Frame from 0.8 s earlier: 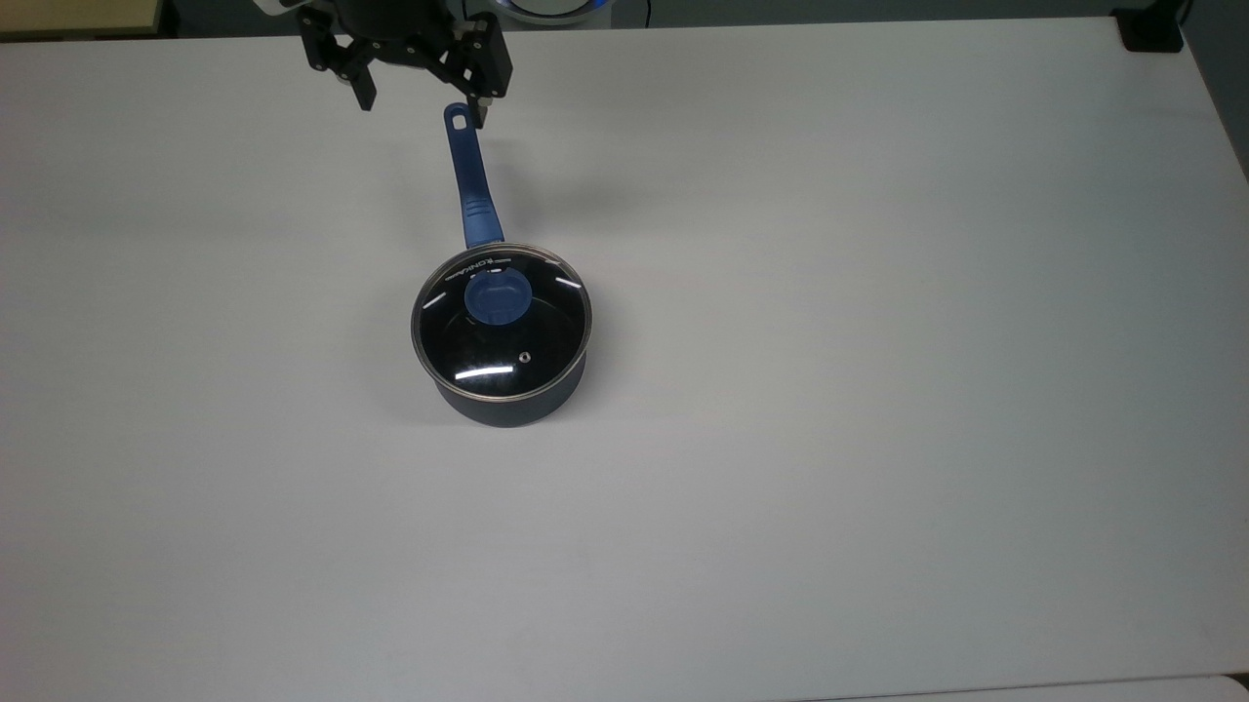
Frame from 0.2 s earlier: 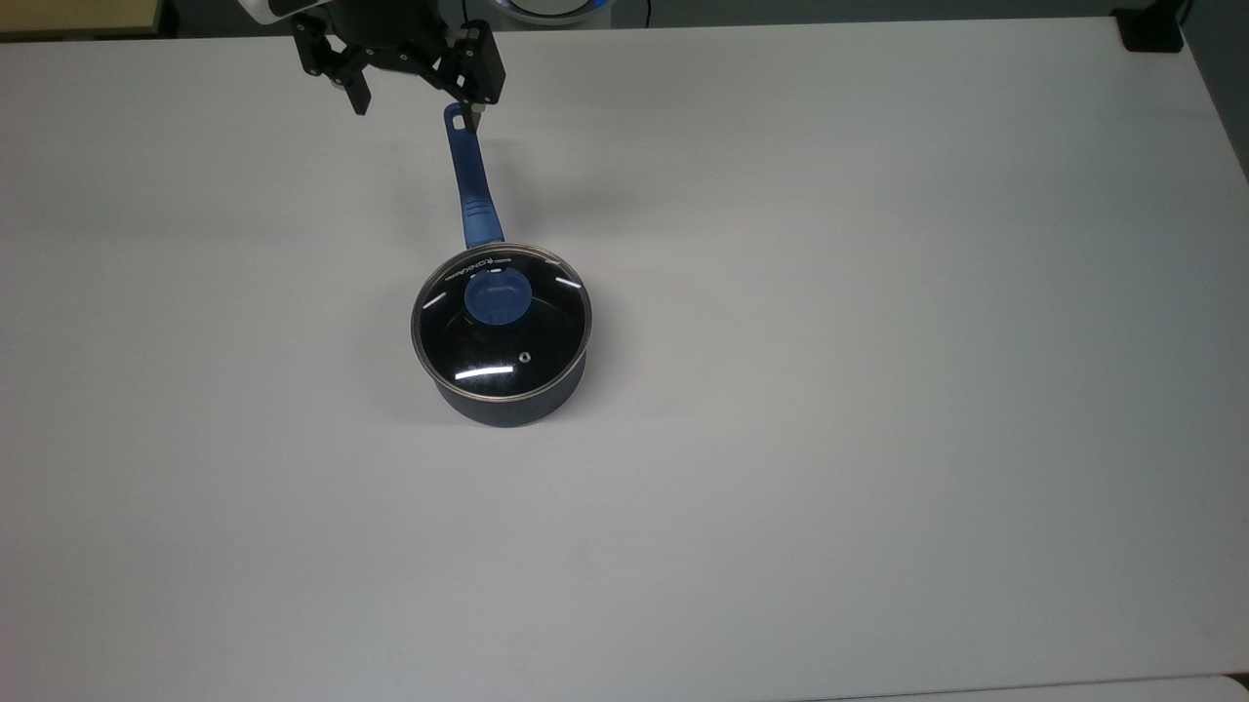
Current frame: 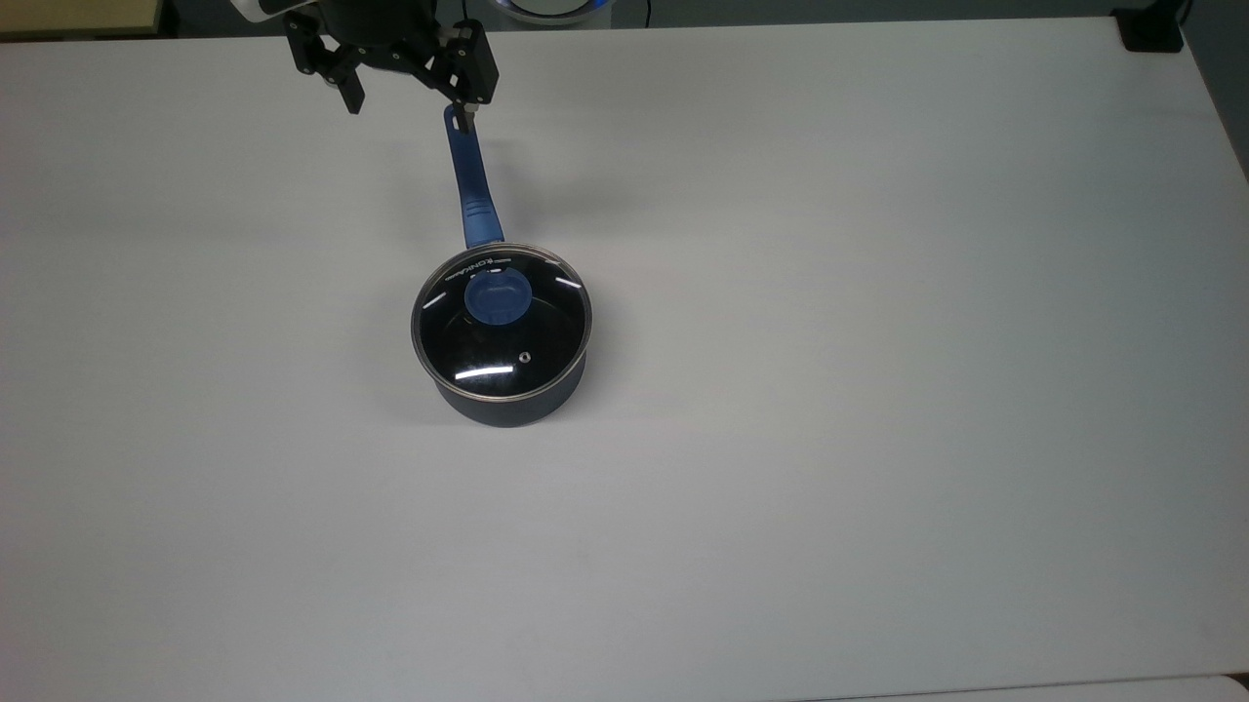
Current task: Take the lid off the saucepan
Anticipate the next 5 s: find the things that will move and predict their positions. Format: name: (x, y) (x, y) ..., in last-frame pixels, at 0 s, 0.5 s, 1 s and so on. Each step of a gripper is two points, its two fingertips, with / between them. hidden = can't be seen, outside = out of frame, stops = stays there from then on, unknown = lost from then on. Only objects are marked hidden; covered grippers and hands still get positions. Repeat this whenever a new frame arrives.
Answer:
glass lid with blue knob: (502, 320) (502, 320) (502, 320) (502, 320) (502, 320) (502, 320) (505, 321) (507, 322) (492, 318) (398, 292) (299, 267)
gripper: (362, 106)/(462, 123) (359, 118)/(460, 134) (327, 122)/(428, 139) (378, 214)/(476, 227) (451, 284)/(546, 294) (452, 294)/(546, 303) (469, 299)/(543, 306) (473, 300)/(538, 307) (456, 297)/(522, 305) (395, 271)/(464, 278) (249, 235)/(316, 244)

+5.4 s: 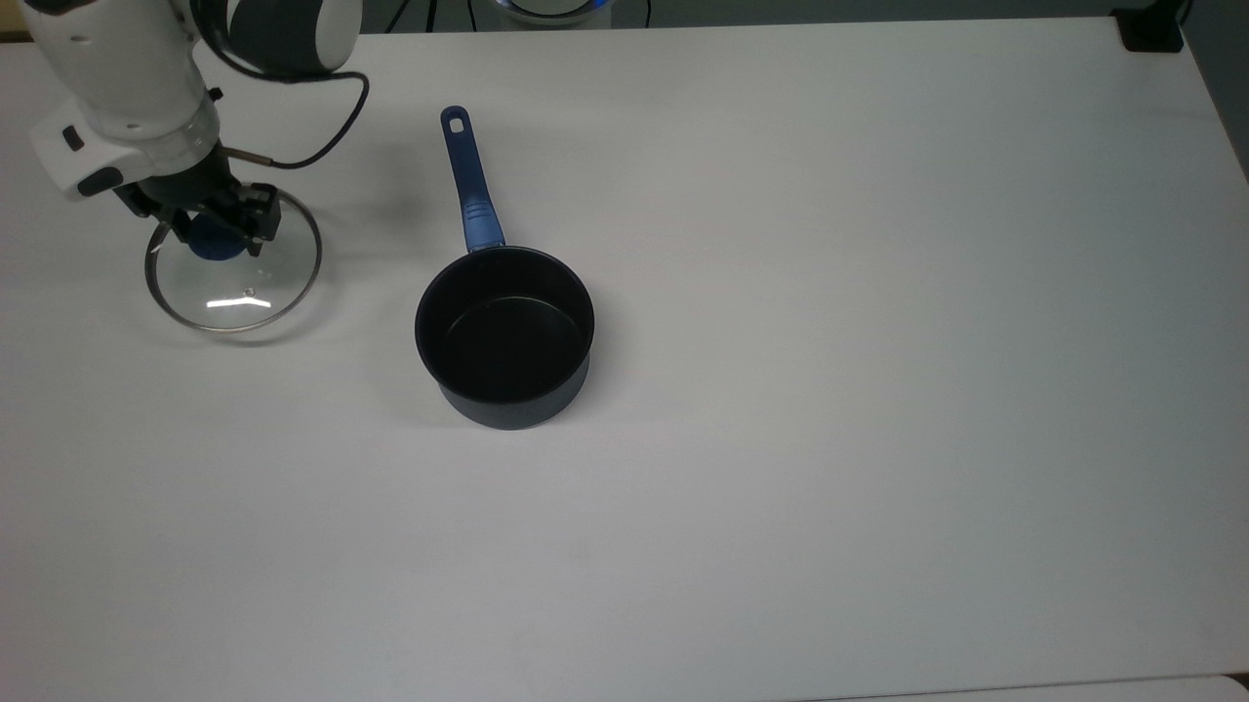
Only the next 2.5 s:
glass lid with blue knob: (232, 257) (241, 277) (247, 283) stops
gripper: (195, 234)/(258, 246) (205, 260)/(265, 271) (209, 261)/(269, 272) (207, 261)/(282, 274) (230, 211)/(323, 224) (414, 121)/(515, 124)

